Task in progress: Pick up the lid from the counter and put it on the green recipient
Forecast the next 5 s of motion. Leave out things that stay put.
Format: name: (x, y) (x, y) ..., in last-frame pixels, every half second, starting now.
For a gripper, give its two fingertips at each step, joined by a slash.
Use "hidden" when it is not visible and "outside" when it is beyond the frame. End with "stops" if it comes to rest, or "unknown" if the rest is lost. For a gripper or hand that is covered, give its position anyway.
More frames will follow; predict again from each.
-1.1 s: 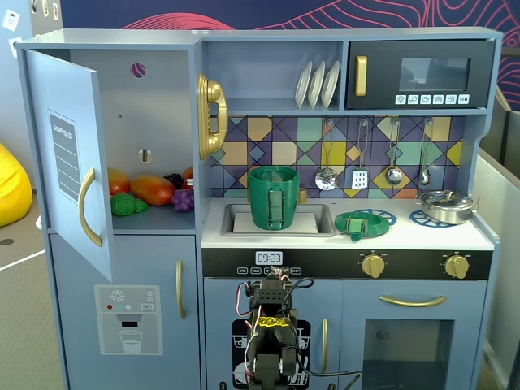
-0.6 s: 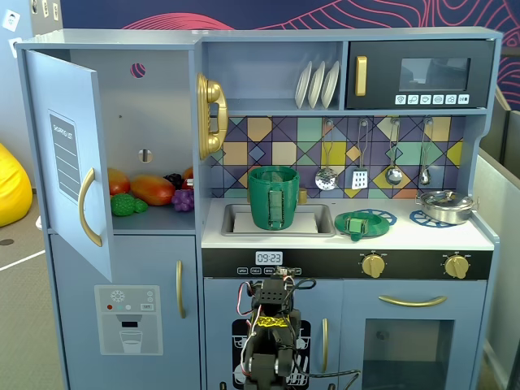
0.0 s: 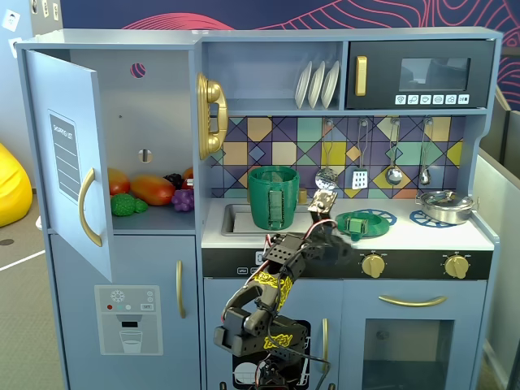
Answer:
green lid: (362, 224) (362, 224) (362, 224) (362, 224) (360, 225) (359, 199) (323, 163) (285, 154) (272, 160) (273, 169) (273, 171)
black robot gripper: (331, 242)/(345, 245) (340, 236)/(358, 238) (349, 230)/(370, 232) (349, 223)/(370, 226) (348, 224)/(364, 226) (347, 200)/(363, 202) (316, 165)/(332, 168) (283, 157)/(299, 159) (271, 162)/(287, 163) (271, 169)/(288, 169) (270, 171)/(290, 171)

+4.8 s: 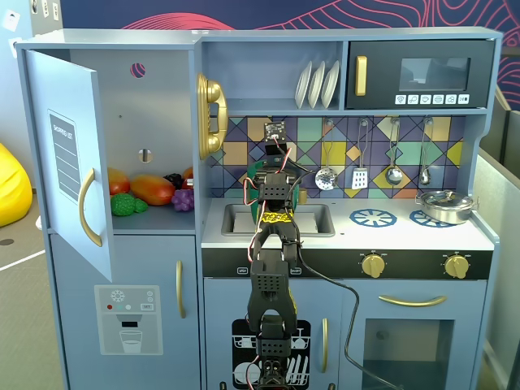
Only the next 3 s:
black robot gripper: (271, 171)/(288, 171) (268, 171)/(292, 172) (263, 163)/(288, 163) (265, 235)/(284, 237) (280, 291)/(288, 292) (273, 309)/(279, 309) (270, 309)/(276, 309)

